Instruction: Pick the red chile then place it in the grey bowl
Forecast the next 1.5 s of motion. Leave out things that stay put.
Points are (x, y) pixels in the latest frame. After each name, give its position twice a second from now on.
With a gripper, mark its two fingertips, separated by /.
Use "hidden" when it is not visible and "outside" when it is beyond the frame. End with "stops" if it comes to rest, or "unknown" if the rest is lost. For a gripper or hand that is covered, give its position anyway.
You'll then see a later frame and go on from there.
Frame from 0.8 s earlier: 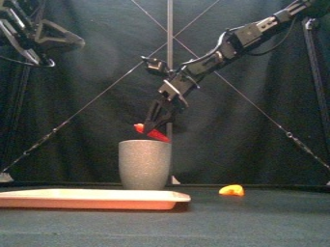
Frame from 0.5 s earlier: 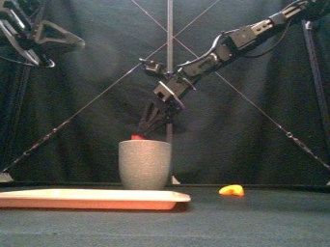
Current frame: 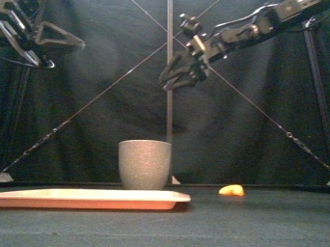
right gripper: (166, 90)/(160, 84) (238, 30)/(245, 11) (265, 45)/(278, 24) (270, 42)/(284, 22)

